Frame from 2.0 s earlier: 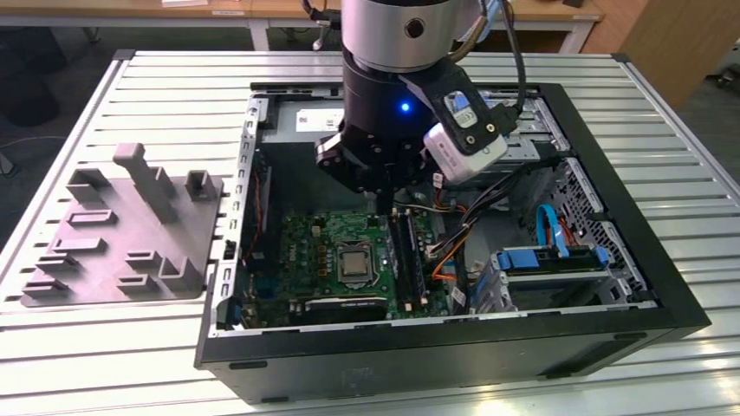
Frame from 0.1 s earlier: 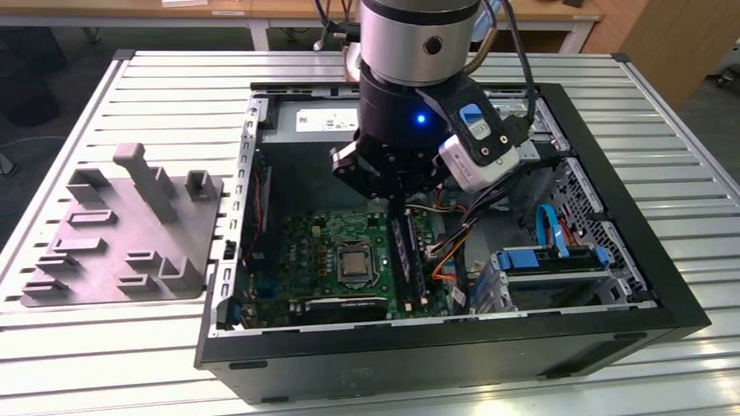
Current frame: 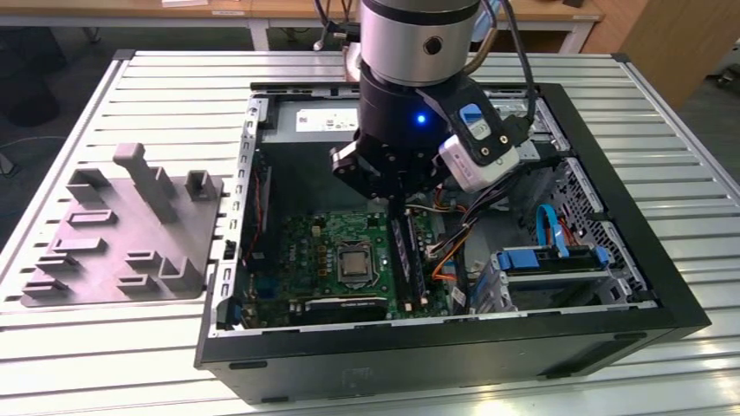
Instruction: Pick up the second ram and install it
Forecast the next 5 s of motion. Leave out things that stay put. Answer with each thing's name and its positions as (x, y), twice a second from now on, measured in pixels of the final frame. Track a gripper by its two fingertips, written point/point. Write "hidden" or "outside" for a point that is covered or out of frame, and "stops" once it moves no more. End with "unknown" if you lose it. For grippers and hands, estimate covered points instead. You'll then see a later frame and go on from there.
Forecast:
RAM stick: (401, 239) (401, 239) (402, 240) (402, 242) (410, 243) stops
gripper: (400, 219)/(397, 220) (400, 219)/(397, 219) (400, 220)/(397, 220) (401, 221)/(398, 221) (410, 221)/(407, 222) (416, 221)/(414, 222) stops

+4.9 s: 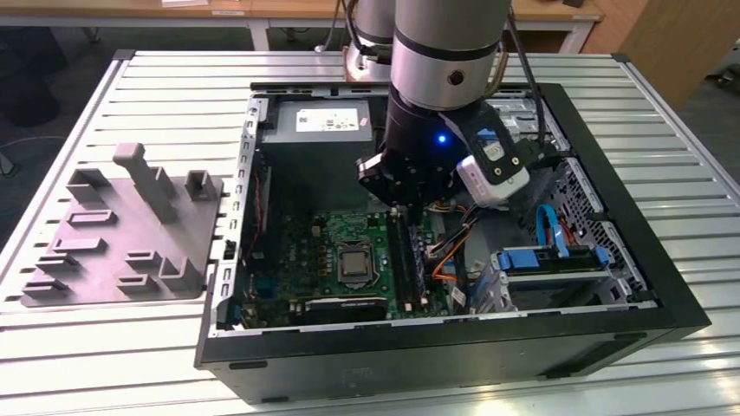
gripper: (418, 225)/(415, 225) (417, 228)/(415, 228) (417, 232)/(415, 232) (417, 233)/(414, 233) (416, 235)/(414, 235) (416, 239)/(413, 239) (415, 241)/(413, 242) (415, 242)/(412, 242) stops

